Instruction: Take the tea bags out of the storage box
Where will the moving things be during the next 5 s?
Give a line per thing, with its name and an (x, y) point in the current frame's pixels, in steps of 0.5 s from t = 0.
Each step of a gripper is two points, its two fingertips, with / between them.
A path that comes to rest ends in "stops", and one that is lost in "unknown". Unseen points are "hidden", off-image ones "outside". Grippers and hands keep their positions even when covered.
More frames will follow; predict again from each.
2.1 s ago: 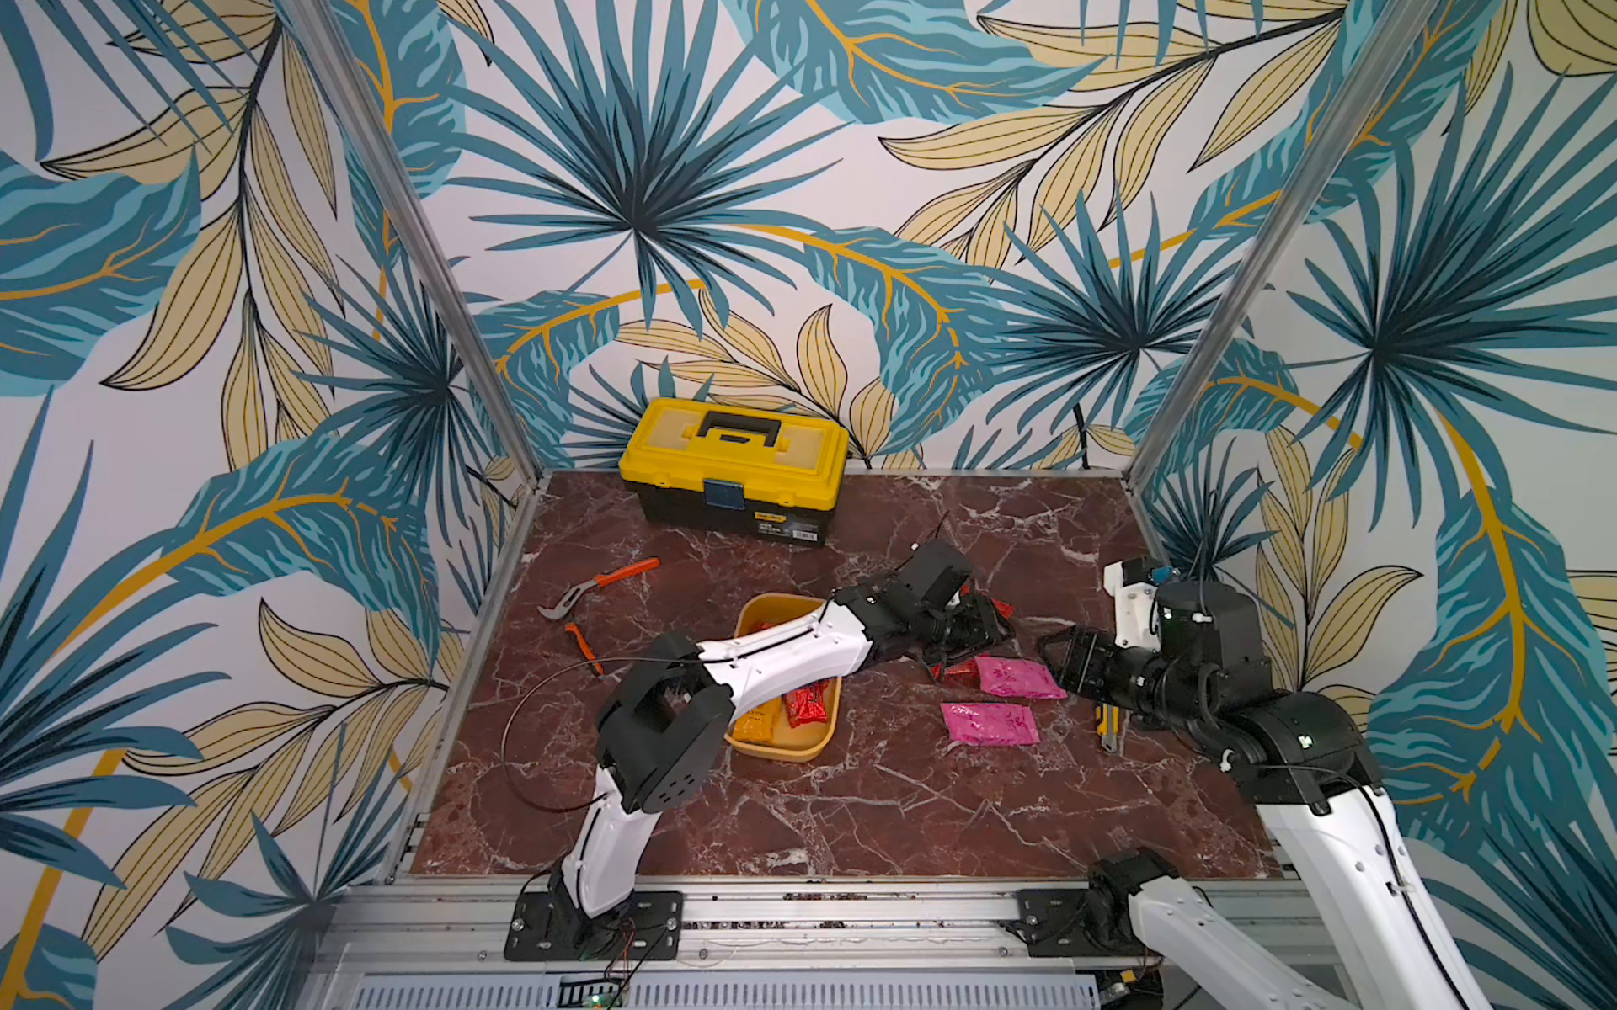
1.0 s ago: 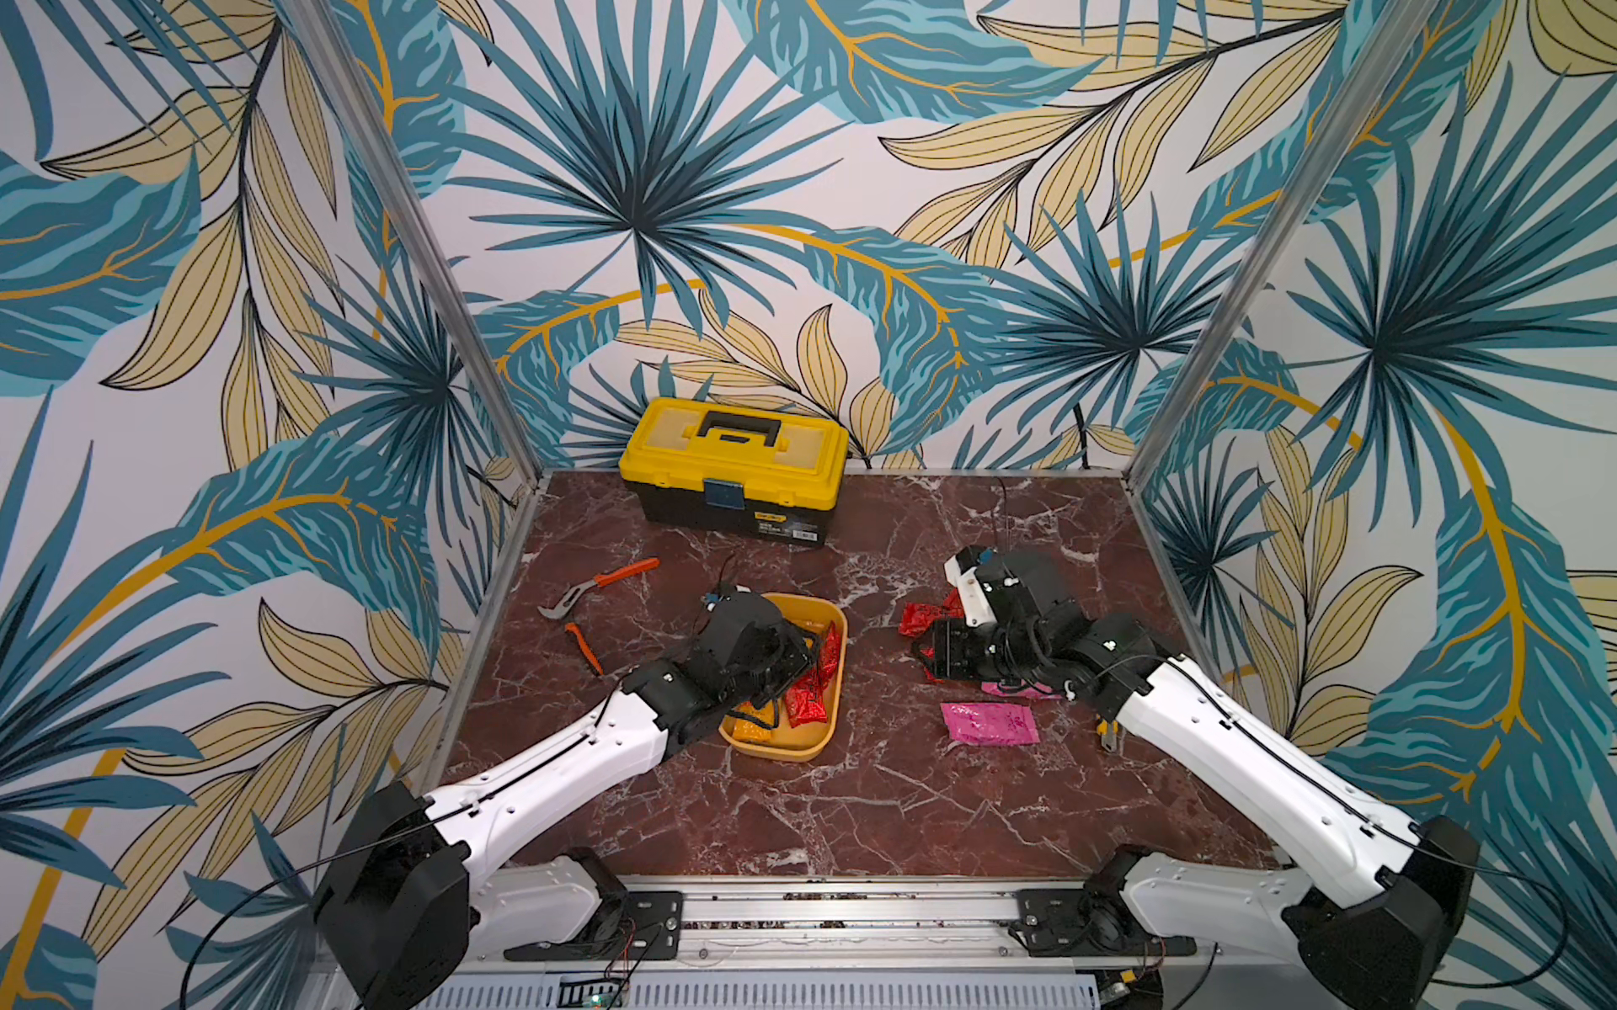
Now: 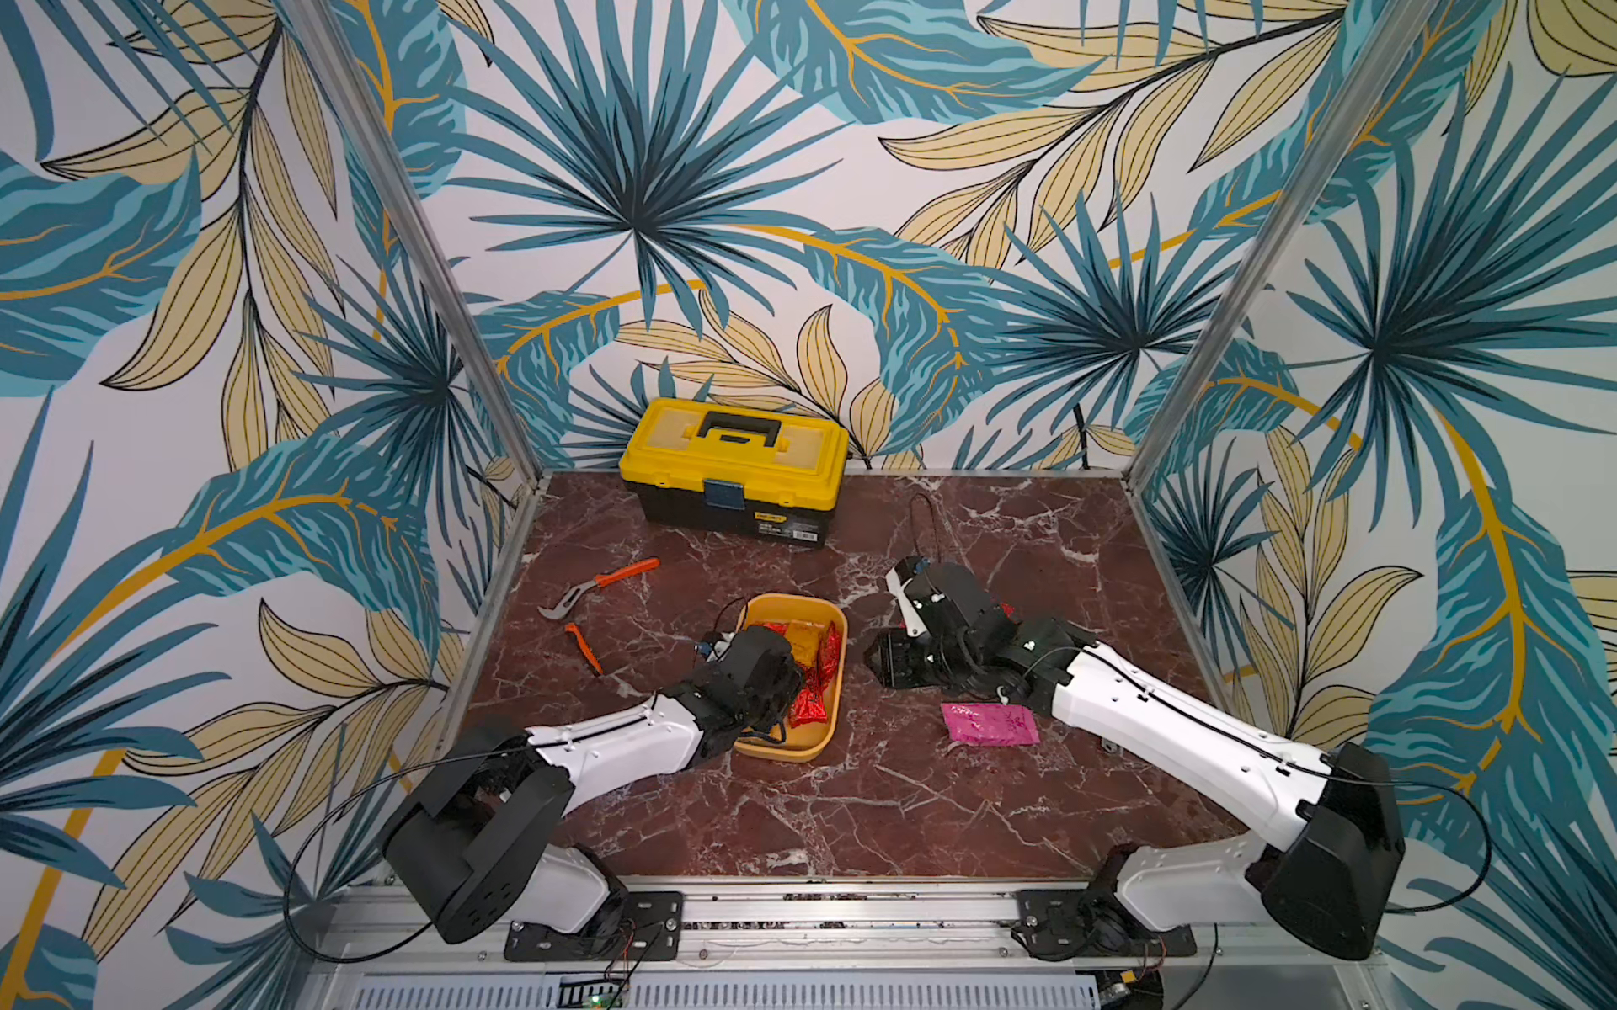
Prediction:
orange tea bag: (798, 644) (798, 644) (801, 636) (803, 626) (811, 614) (820, 618) (918, 589) (995, 612) (1011, 632) (1007, 644) (1003, 644)
robot's left gripper: (791, 683)/(799, 668) (795, 667)/(804, 653) (807, 662)/(814, 653) (812, 660)/(813, 659) (813, 645)/(814, 644) (817, 654)/(818, 653) (919, 611)/(920, 610) (983, 629)/(984, 629) (995, 647)/(996, 646) (985, 648)/(1007, 638) (974, 609)/(996, 599)
robot's right gripper: (866, 658)/(891, 656) (870, 661)/(895, 659) (871, 658)/(897, 656) (873, 657)/(898, 654) (875, 651)/(901, 649) (927, 619)/(952, 622) (1003, 610)/(1029, 618) (1037, 641)/(1063, 651) (1036, 643)/(1063, 653) (1033, 647)/(1063, 659) (1018, 643)/(1048, 655)

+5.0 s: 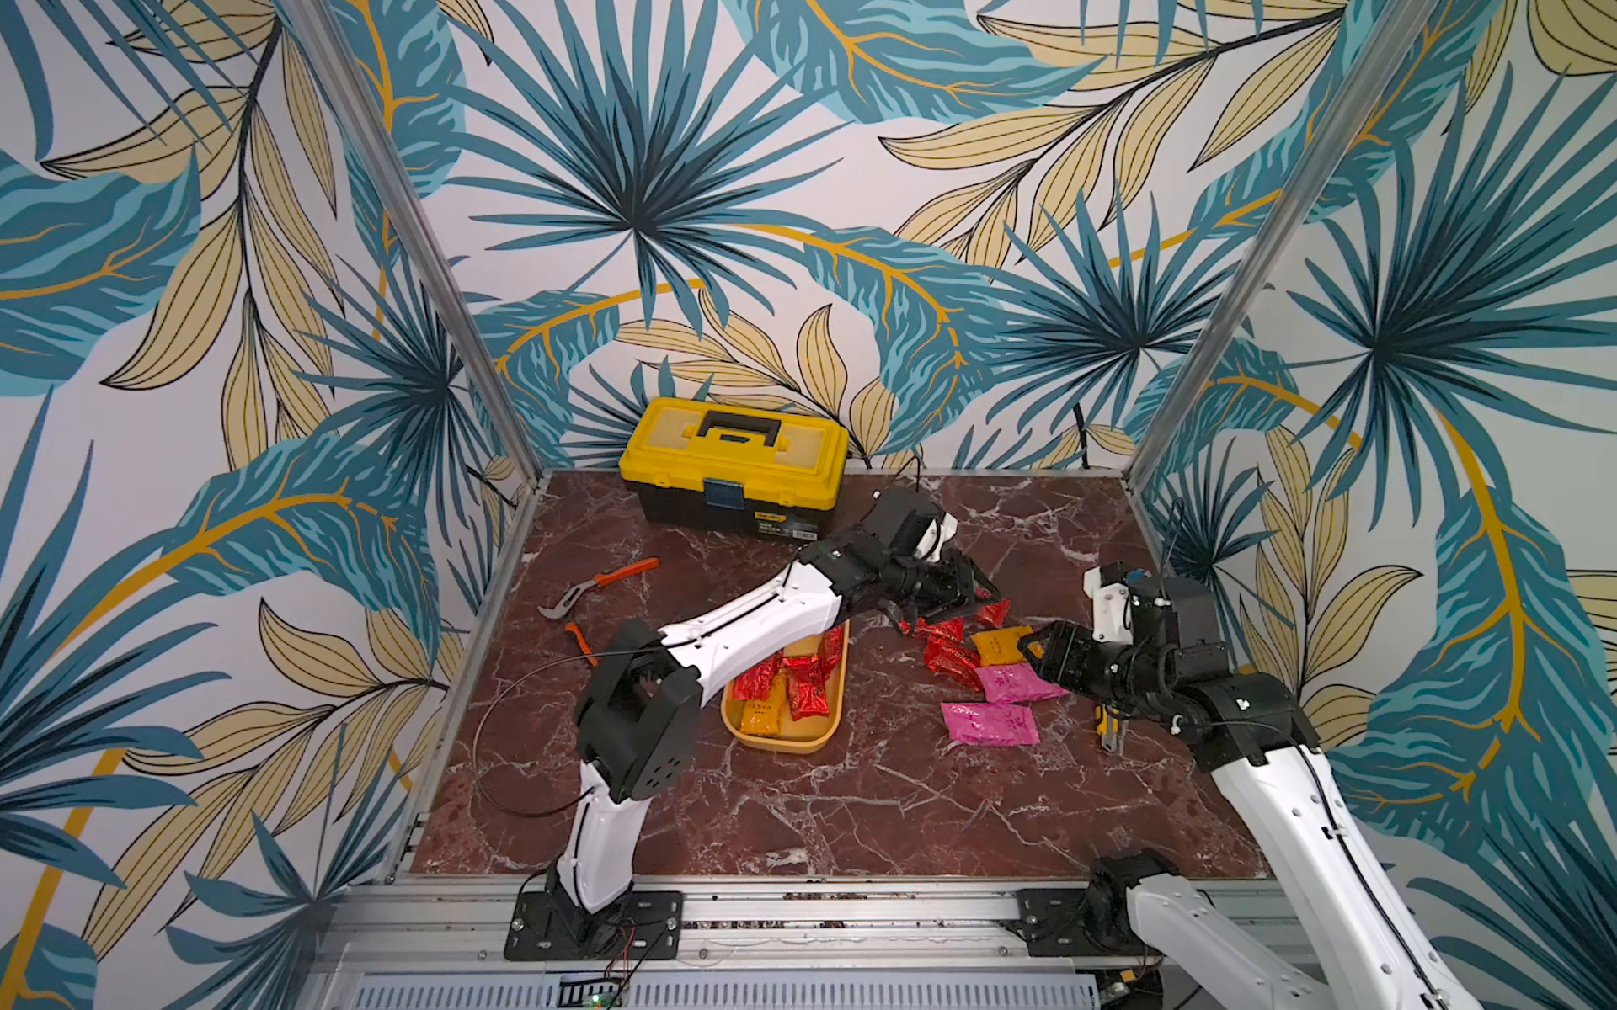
red tea bag: (755, 672) (755, 672) (755, 672) (755, 672) (755, 672) (755, 672) (755, 672) (753, 667) (750, 659) (764, 640) (834, 619)
robot's left gripper: (978, 608)/(1001, 598) (888, 632)/(910, 623) (780, 650)/(805, 637) (703, 720)/(728, 700) (685, 737)/(711, 713) (685, 739)/(711, 714) (685, 741)/(711, 716) (686, 742)/(712, 717) (687, 747)/(713, 721) (688, 745)/(713, 719) (741, 712)/(767, 691)
robot's right gripper: (1020, 644)/(1050, 656) (963, 646)/(993, 655) (878, 637)/(907, 643) (792, 629)/(819, 636) (751, 653)/(775, 660) (749, 669)/(772, 675) (752, 685)/(775, 690) (748, 690)/(770, 694) (745, 683)/(753, 684) (752, 677)/(754, 678) (831, 646)/(832, 646)

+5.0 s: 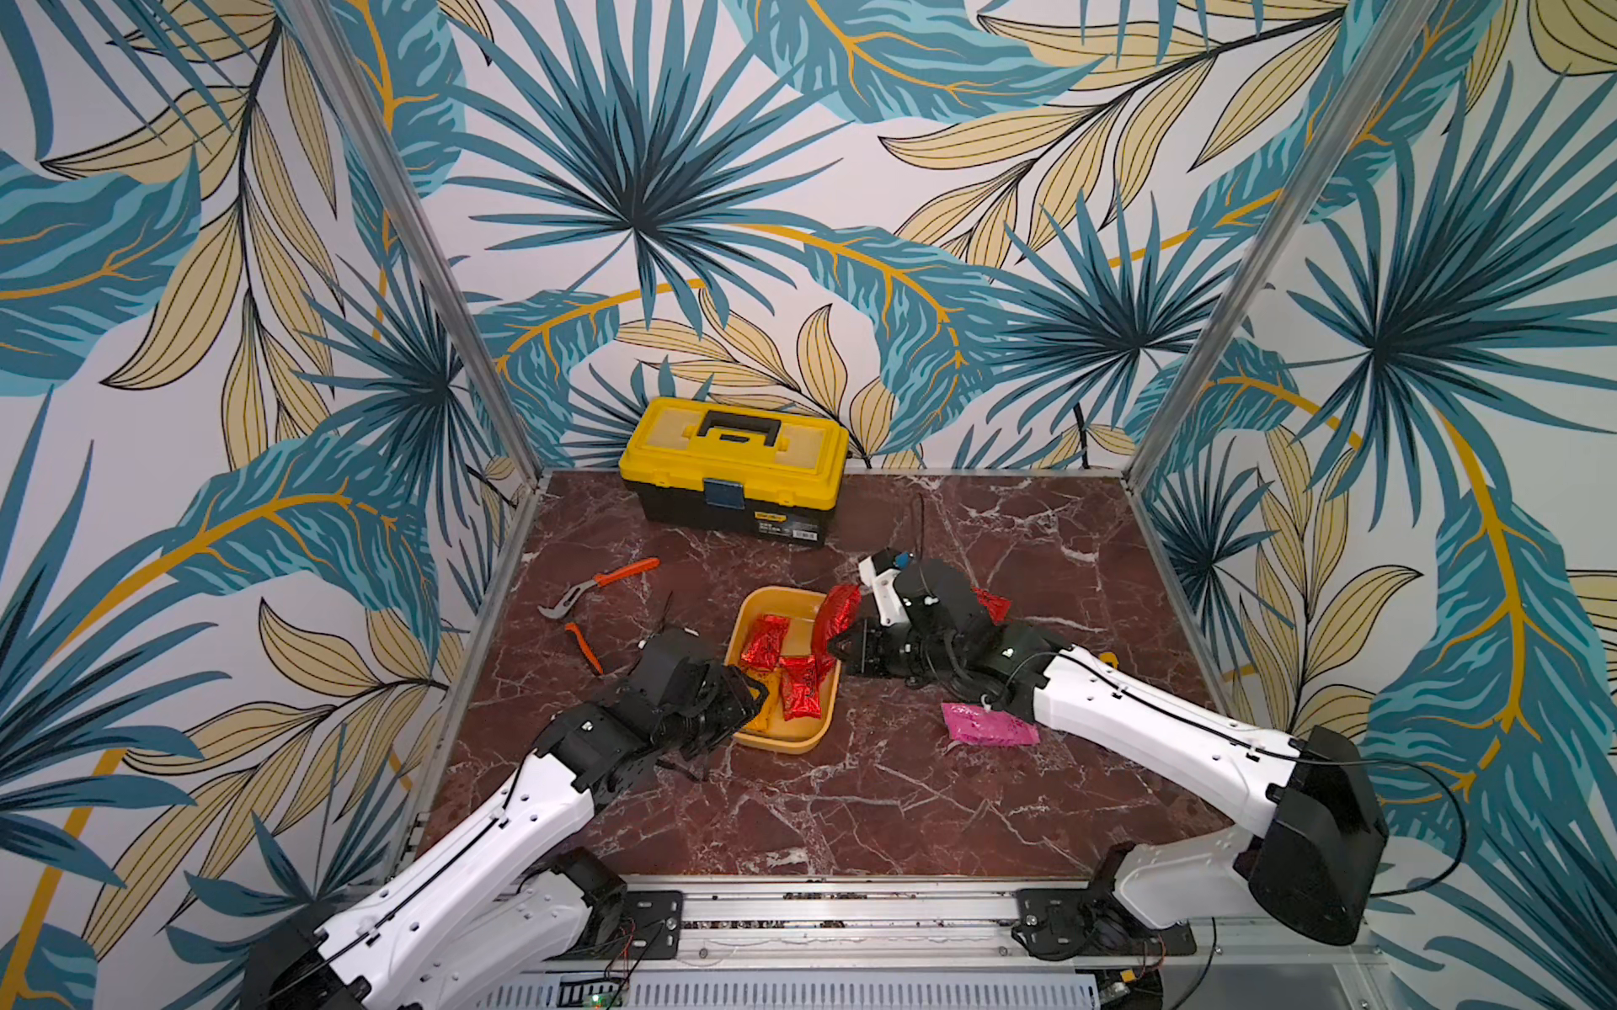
red tea bag: (834, 619) (873, 644) (887, 657) (893, 660) stops
robot's left gripper: (741, 712)/(767, 691) (772, 699)/(798, 680) (773, 700)/(799, 681) (772, 702)/(799, 684) (766, 694)/(796, 680) (796, 680)/(818, 676) (805, 684)/(826, 684) (808, 674)/(830, 676) (808, 677)/(830, 680) (817, 667)/(832, 669) (826, 665)/(828, 666)
robot's right gripper: (831, 646)/(832, 646) (898, 672)/(899, 672) (886, 678)/(887, 678) (891, 681)/(899, 683) (915, 660)/(938, 663) (932, 654)/(957, 656) (909, 681)/(934, 681) stops

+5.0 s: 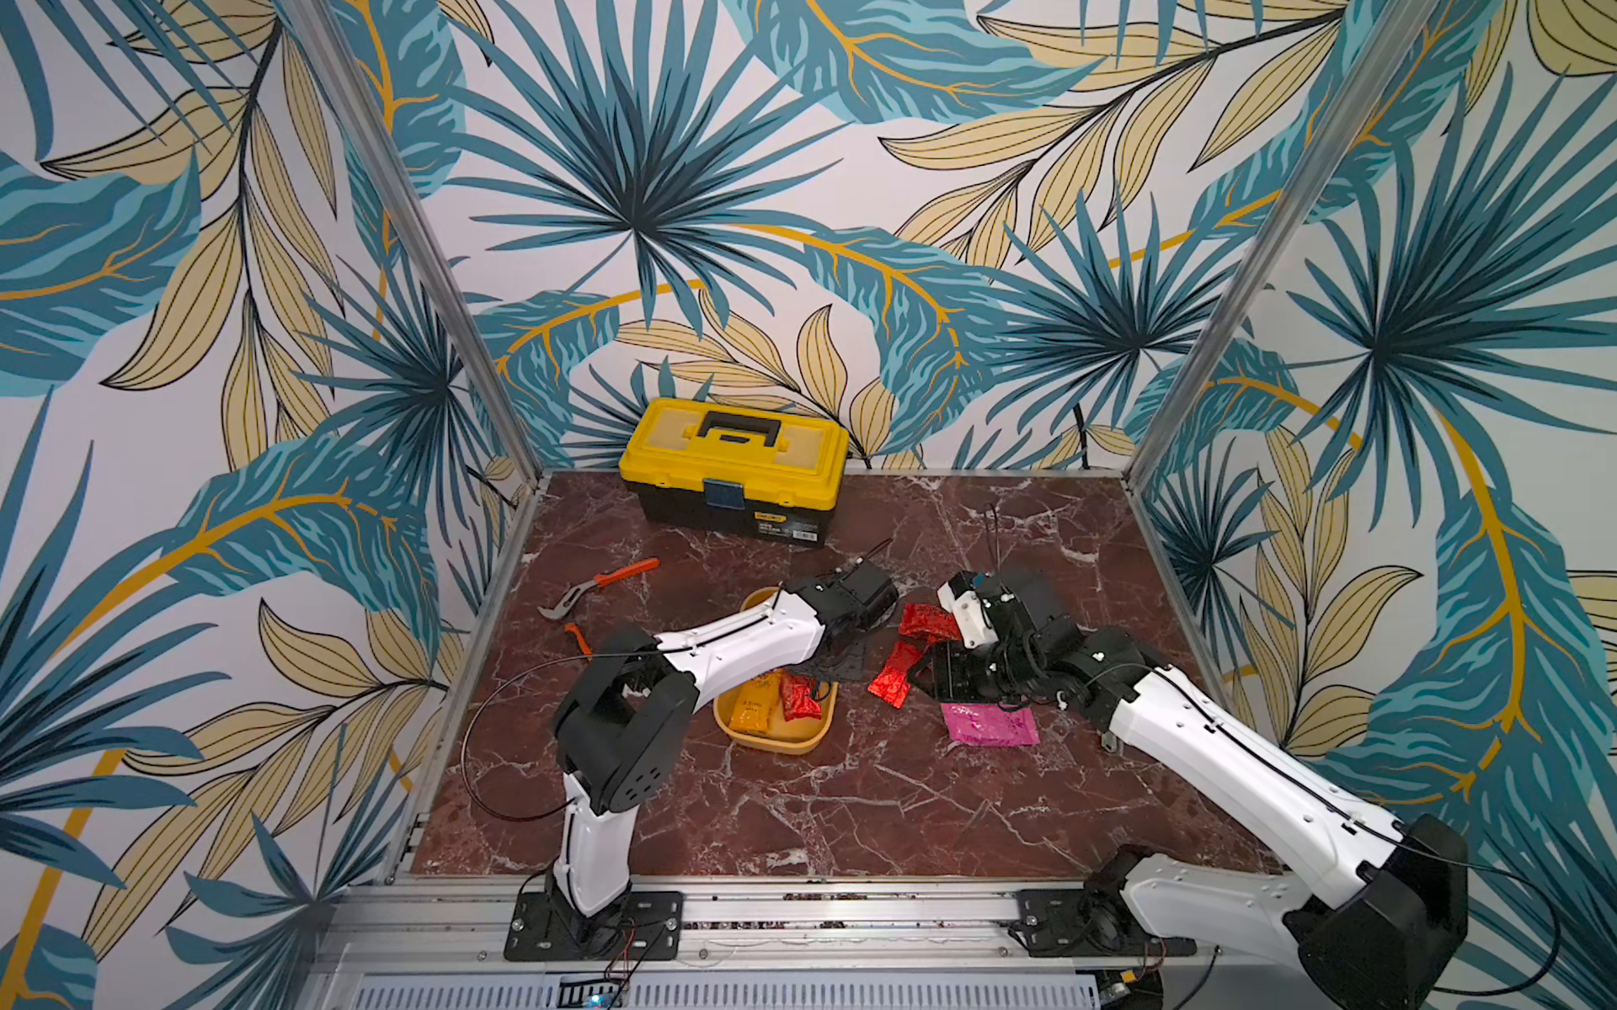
red tea bag: hidden (798, 672) hidden hidden hidden hidden (932, 720) stops
robot's left gripper: (826, 666)/(827, 666) (820, 645)/(821, 645) (875, 672)/(877, 673) (923, 715)/(925, 716) (923, 731)/(937, 735) (907, 704)/(939, 714) (833, 666)/(871, 672) (765, 660)/(807, 658) (774, 677)/(794, 677) (778, 668)/(794, 667) (778, 666)/(793, 663)
robot's right gripper: (909, 677)/(933, 678) (913, 673)/(937, 674) (960, 665)/(985, 670) (985, 691)/(1012, 695) (985, 694)/(1012, 699) (979, 682)/(1005, 687) (926, 662)/(952, 664) (890, 656)/(917, 656) (892, 664)/(919, 662) (889, 670)/(915, 668) (879, 677)/(905, 674)

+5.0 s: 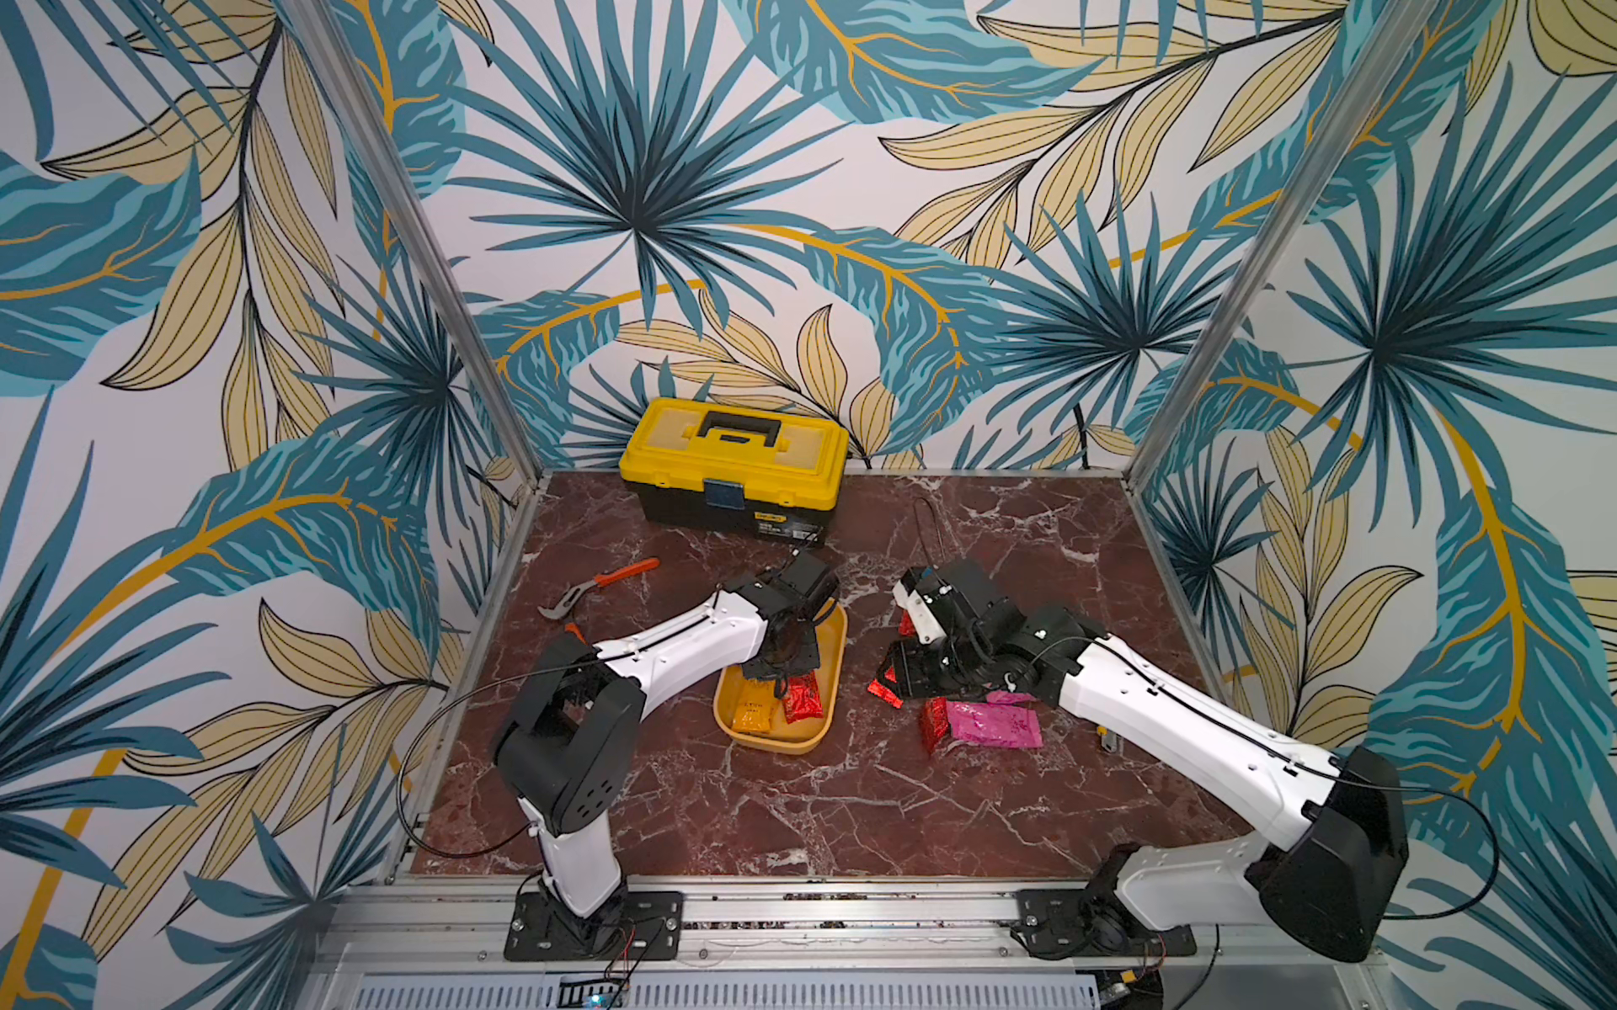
red tea bag: (801, 689) (801, 689) (801, 689) (803, 689) (788, 687) (829, 616) (876, 622) stops
robot's left gripper: (778, 666)/(793, 663) (776, 669)/(792, 666) (775, 672)/(790, 669) (785, 670)/(786, 669) (781, 657)/(782, 656) (823, 584)/(824, 584) (886, 581)/(887, 581) (890, 604)/(895, 604) (878, 599)/(909, 593) (815, 592)/(849, 585) (724, 642)/(758, 628)
robot's right gripper: (879, 677)/(905, 674) (879, 676)/(905, 673) (880, 674)/(906, 671) (881, 673)/(907, 670) (895, 659)/(920, 656) (950, 615)/(974, 620) (979, 624)/(1002, 631) (979, 636)/(1003, 643) (981, 641)/(1005, 648) (899, 652)/(922, 656) (810, 641)/(831, 646)

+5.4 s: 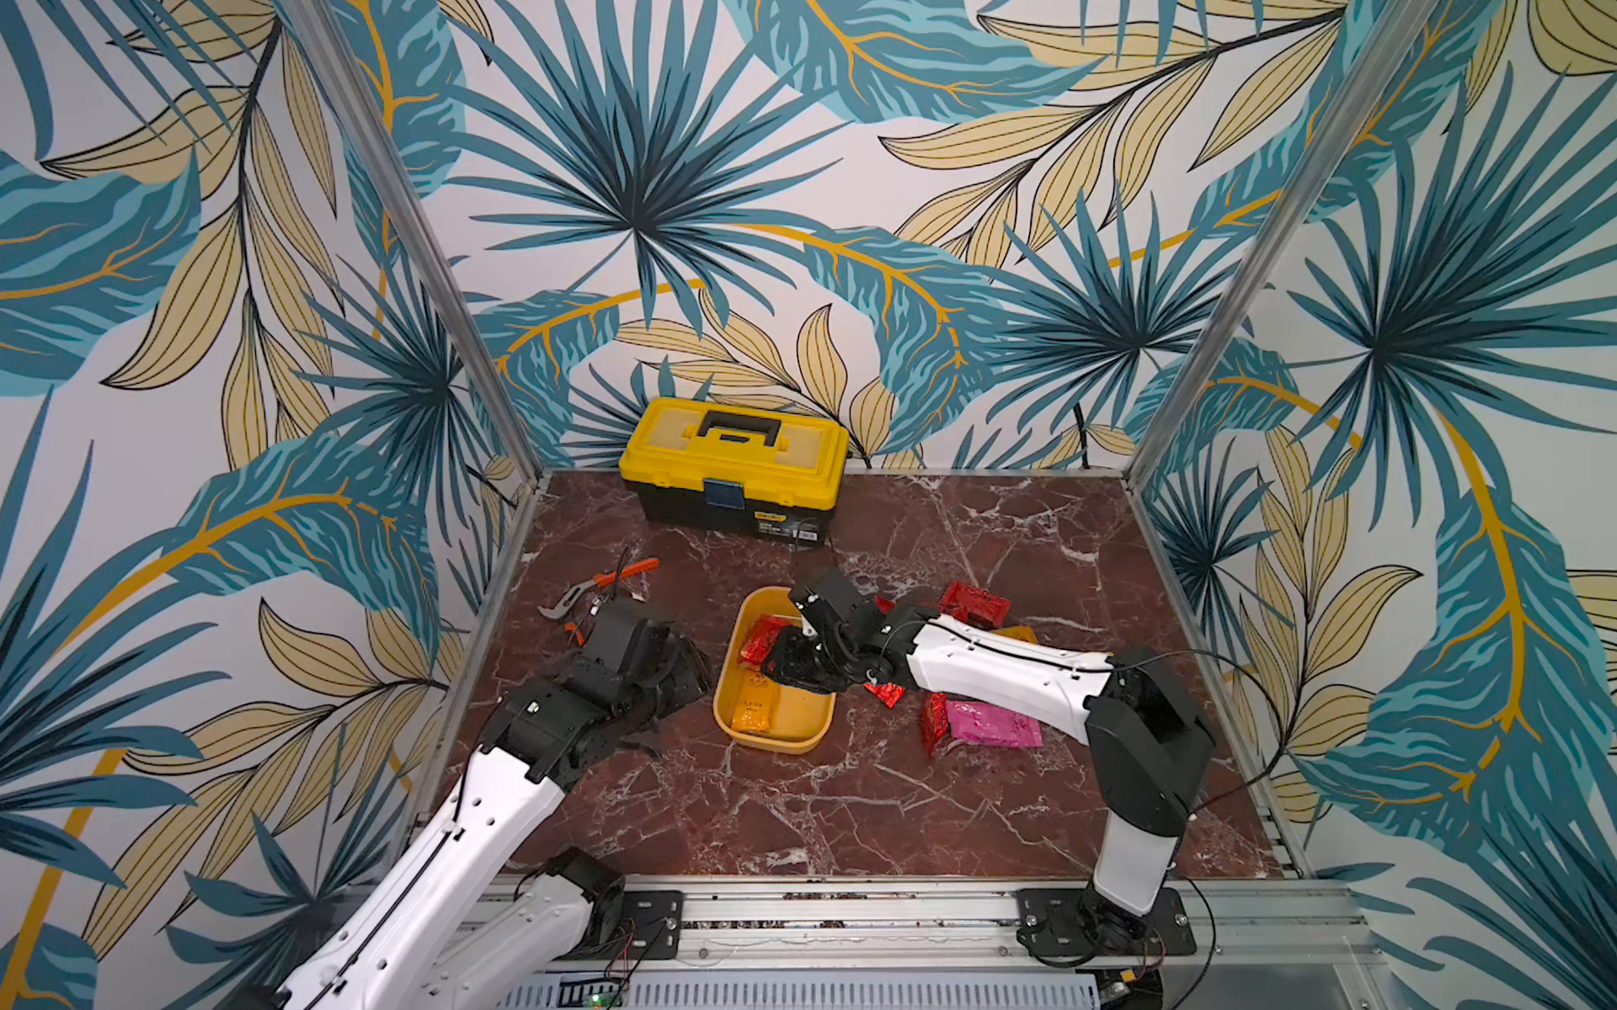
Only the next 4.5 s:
robot's right gripper: (762, 669)/(783, 675) (764, 682)/(785, 688) (761, 681)/(777, 685) (761, 676)/(767, 678) (762, 678)/(763, 679) (744, 688)/(760, 692) (744, 697)/(768, 704) (738, 694)/(758, 700) (747, 697)/(748, 697) (750, 686)/(751, 687)

